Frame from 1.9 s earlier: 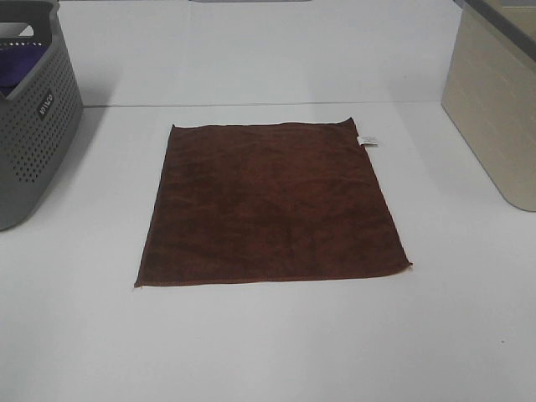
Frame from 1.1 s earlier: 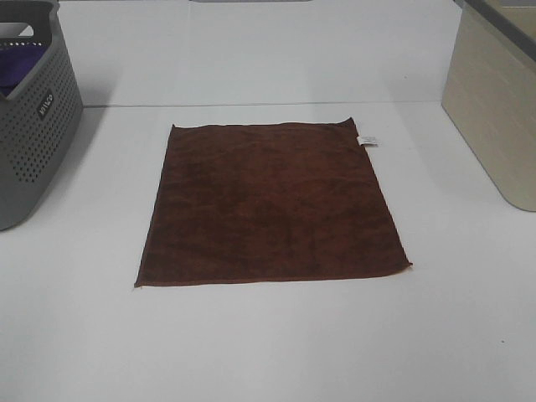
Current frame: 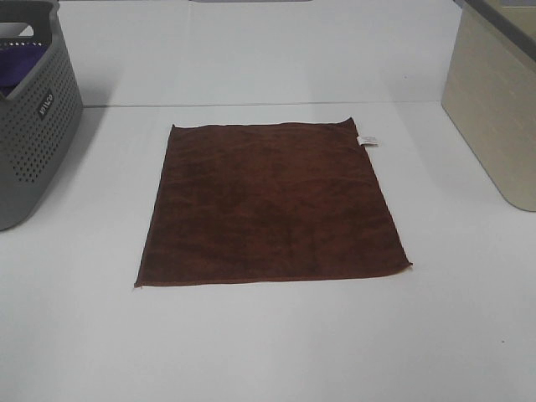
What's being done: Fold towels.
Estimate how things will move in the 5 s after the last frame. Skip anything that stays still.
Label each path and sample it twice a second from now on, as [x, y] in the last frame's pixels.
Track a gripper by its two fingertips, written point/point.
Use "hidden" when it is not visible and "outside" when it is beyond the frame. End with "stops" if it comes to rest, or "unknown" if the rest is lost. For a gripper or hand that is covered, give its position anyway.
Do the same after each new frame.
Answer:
left gripper: outside outside outside outside outside outside outside outside outside [75, 257]/[12, 269] [102, 254]/[43, 272]
right gripper: outside outside outside outside outside outside outside outside outside [465, 246]/[529, 253] [448, 241]/[510, 254]

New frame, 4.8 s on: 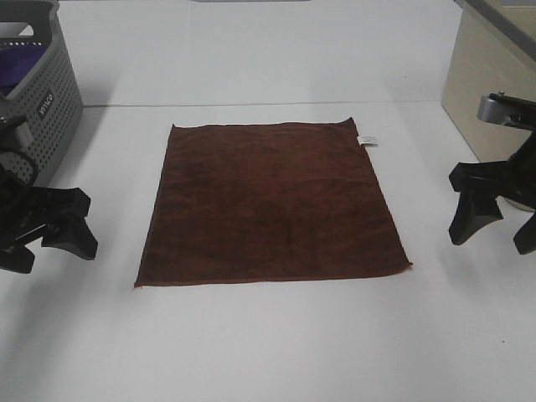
brown towel: [270, 205] [270, 205] [270, 205] [270, 205] [269, 205] [269, 205] [270, 207] [270, 202] [271, 192] [273, 172] [270, 172]
left gripper: [92, 256]/[28, 271] [118, 250]/[65, 273] [143, 244]/[102, 276] [156, 242]/[121, 280] [164, 251]/[136, 280] [162, 272]/[151, 283] [155, 275]/[151, 283] [151, 245]/[145, 253] [151, 204]/[145, 212] [164, 146]/[160, 152] [162, 145]/[158, 151]
right gripper: [455, 243]/[520, 252] [437, 239]/[494, 257] [420, 236]/[467, 262] [410, 245]/[452, 274] [395, 246]/[425, 270] [386, 260]/[399, 270] [396, 261]/[403, 268] [400, 222]/[408, 229] [399, 176]/[407, 183] [382, 122]/[388, 129] [361, 126]/[367, 132]

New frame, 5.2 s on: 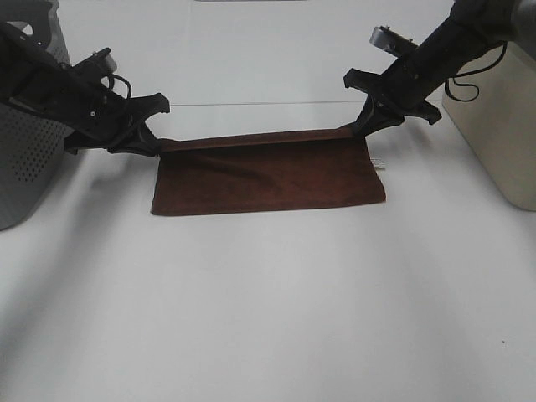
brown towel: [268, 174] [270, 177] [271, 178] [271, 178] [271, 178] [272, 178] [259, 175] [226, 170] [258, 172] [261, 171] [264, 171]
left gripper: [159, 148]/[156, 154] [164, 151]/[142, 159] [167, 154]/[137, 170] [171, 157]/[134, 181] [191, 154]/[150, 179] [199, 165]/[179, 173] [182, 162]/[175, 163] [167, 125]/[161, 124] [257, 115]/[251, 116] [278, 115]/[254, 124] [300, 116]/[258, 132]
right gripper: [353, 130]/[359, 136] [356, 135]/[373, 140] [358, 134]/[392, 140] [360, 133]/[412, 139] [362, 133]/[422, 139] [365, 134]/[425, 139] [367, 134]/[426, 140] [369, 135]/[427, 142] [369, 135]/[427, 142] [366, 133]/[423, 142] [362, 132]/[419, 143]

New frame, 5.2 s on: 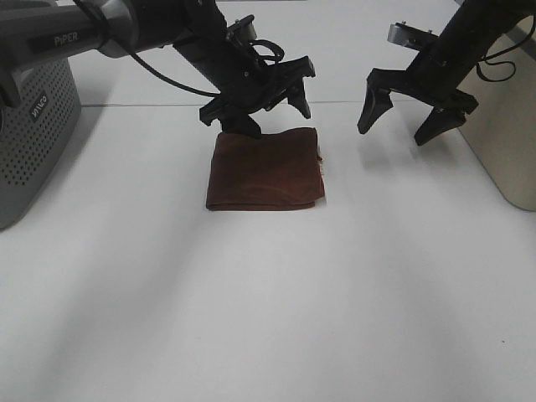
brown towel: [265, 171] [265, 171] [265, 171] [271, 171] [276, 171] stops
left gripper: [308, 116]/[259, 136] [255, 88]/[204, 108] [243, 85]/[191, 103] [216, 60]/[159, 71] [189, 34]/[127, 39] outside outside outside outside outside outside
right gripper: [361, 131]/[418, 143] [302, 75]/[338, 114] [260, 98]/[287, 139] [272, 117]/[306, 150] [283, 136]/[325, 160] [317, 108]/[366, 122] [371, 56]/[436, 62] [425, 80]/[503, 87] outside outside outside

